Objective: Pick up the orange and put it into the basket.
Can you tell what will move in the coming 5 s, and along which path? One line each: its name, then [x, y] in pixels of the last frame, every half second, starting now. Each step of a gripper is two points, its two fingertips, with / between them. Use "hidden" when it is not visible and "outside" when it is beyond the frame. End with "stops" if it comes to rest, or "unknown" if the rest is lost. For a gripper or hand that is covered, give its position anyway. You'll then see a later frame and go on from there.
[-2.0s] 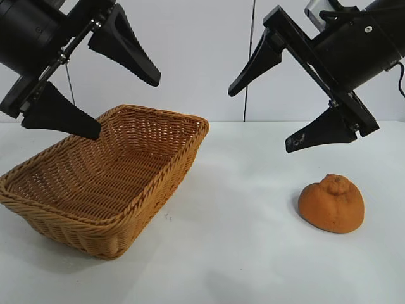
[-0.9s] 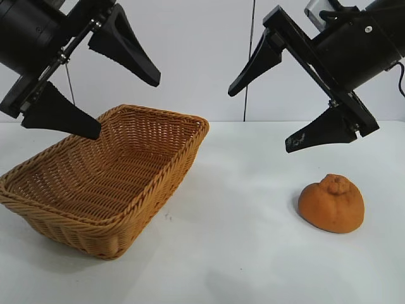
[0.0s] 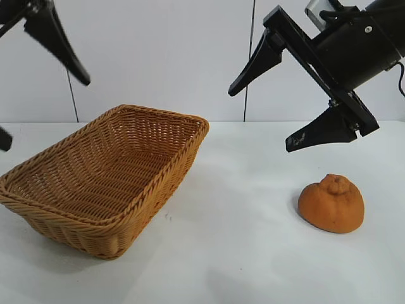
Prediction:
wicker basket: [105, 180] [105, 180] [111, 180] [121, 181] [131, 177] [126, 158] [118, 139] [149, 160] [159, 179] [159, 192] [159, 194]
robot's left gripper: [25, 141]/[76, 102] outside/[49, 155] [18, 244]/[67, 207] [35, 251]/[65, 228] [54, 231]/[60, 225] [61, 180]/[66, 175] [25, 157]/[32, 153] [63, 164]/[69, 162] [79, 175]/[85, 173] [80, 197]/[95, 193] [58, 175]/[98, 166]

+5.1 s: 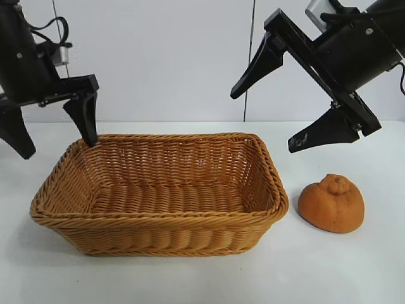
orange: [331, 205] [331, 205] [331, 205] [331, 205] [331, 205] [331, 205] [331, 205] [331, 205] [331, 205] [332, 202] [338, 191]
robot's left gripper: [43, 158]/[84, 152] outside/[6, 141] outside outside stops
robot's right gripper: [243, 115]/[279, 147] [244, 116]/[280, 148] [244, 119]/[281, 150] [243, 122]/[280, 155] [242, 123]/[280, 156] [249, 109]/[288, 137] [324, 111]/[369, 127] [344, 109]/[389, 126] [337, 141]/[381, 156] [316, 198]/[355, 214] [334, 197]/[336, 197]

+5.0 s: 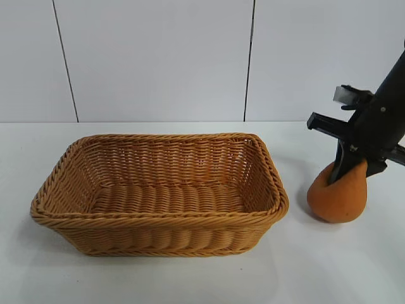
orange: [338, 191] [348, 103] [240, 90] [172, 166] [179, 193] stops
robot's right gripper: [334, 197]/[336, 197] [339, 104]/[341, 105] [234, 91]/[236, 92] [168, 159]/[170, 160] [153, 180]/[187, 186] [174, 139]/[218, 145] [271, 140]/[314, 140] [370, 137]/outside [396, 151]/outside outside outside

